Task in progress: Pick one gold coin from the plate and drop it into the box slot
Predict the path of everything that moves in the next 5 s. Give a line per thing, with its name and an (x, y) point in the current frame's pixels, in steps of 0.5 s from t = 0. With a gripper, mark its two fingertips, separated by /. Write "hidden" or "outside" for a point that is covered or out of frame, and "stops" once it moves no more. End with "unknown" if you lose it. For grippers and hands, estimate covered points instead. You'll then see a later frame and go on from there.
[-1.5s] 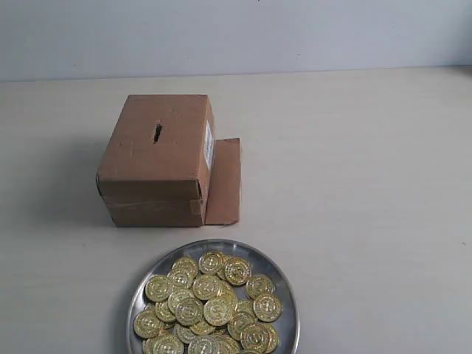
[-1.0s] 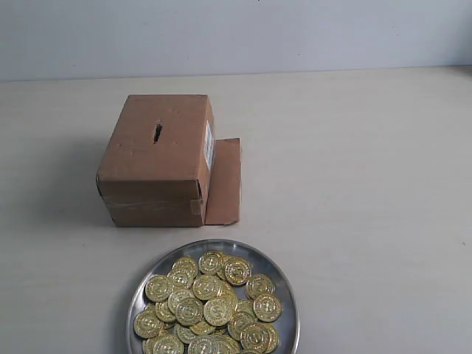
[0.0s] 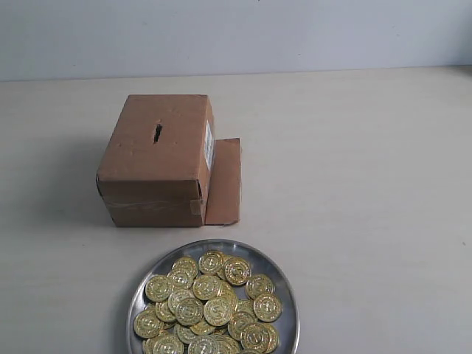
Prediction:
robot's right gripper: outside outside (435, 208)/(435, 208) (334, 237)/(334, 237) (257, 261)/(257, 260) (226, 318)/(237, 291) (221, 330)/(218, 276) (218, 323)/(214, 275) (218, 322)/(212, 279) (219, 343)/(213, 300) (224, 333)/(217, 290)

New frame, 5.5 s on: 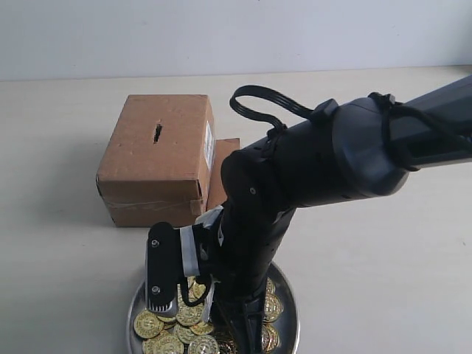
gold coin: hidden hidden hidden hidden hidden (210, 288) (213, 295) (211, 298) (189, 279) (182, 256) (180, 237)
robot's left gripper: outside outside outside outside outside outside outside outside outside (118, 254)/(131, 239) (164, 256)/(178, 241)
robot's right gripper: (223, 330)/(216, 290) (222, 332)/(216, 292) (221, 332)/(216, 295) (220, 330)/(216, 296) (218, 321)/(213, 287) (216, 308)/(211, 271) (220, 320)/(215, 282) (218, 324)/(214, 285) (194, 308)/(193, 263) (185, 283)/(185, 239) (181, 266)/(182, 223)

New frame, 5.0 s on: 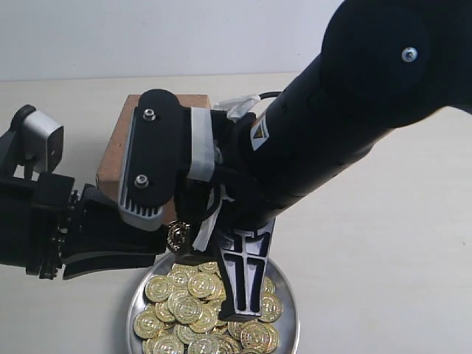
gold coin: (180, 237) (178, 236) (176, 235) (174, 232) hidden hidden hidden hidden (131, 137) (105, 87) hidden
robot's left gripper: (164, 256)/(178, 241) (175, 241)/(191, 225) (178, 242)/(194, 225) (181, 237)/(191, 227) (182, 233)/(192, 223) (184, 230)/(192, 221) (189, 219)/(189, 219) (185, 215)/(186, 215) (163, 169)/(164, 168) (122, 89)/(124, 89) (147, 102)/(148, 102)
robot's right gripper: (181, 266)/(182, 223) (181, 265)/(182, 222) (180, 263)/(181, 221) (177, 258)/(178, 215) (173, 252)/(176, 209) (171, 247)/(174, 205) (169, 242)/(172, 197) (183, 248)/(192, 176) (218, 251)/(221, 240) (219, 249)/(219, 248) (214, 261)/(214, 261)

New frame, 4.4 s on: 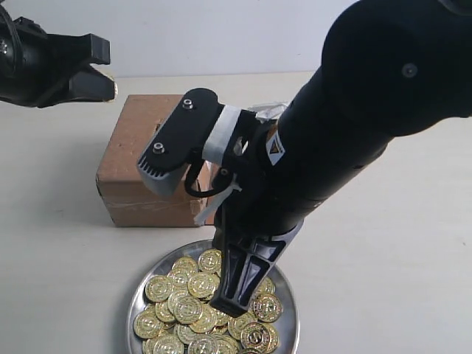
robot's left gripper: (119, 93)/(120, 93) (147, 99)/(149, 99) (151, 109)/(152, 109) (153, 122)/(154, 122) (158, 125)/(159, 125) (156, 127)/(157, 127) (156, 132)/(157, 132) (156, 131)/(157, 131) (156, 131)/(158, 131) (141, 130)/(171, 133) (139, 116)/(169, 119)
robot's right gripper: (219, 248)/(219, 248) (215, 260)/(215, 260) (213, 261)/(214, 261) (215, 263)/(215, 263) stops

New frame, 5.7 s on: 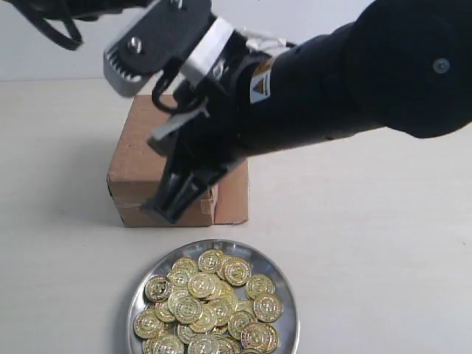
robot's right gripper: (154, 148)/(154, 147) (132, 15)/(132, 15) outside outside outside outside outside outside outside outside outside

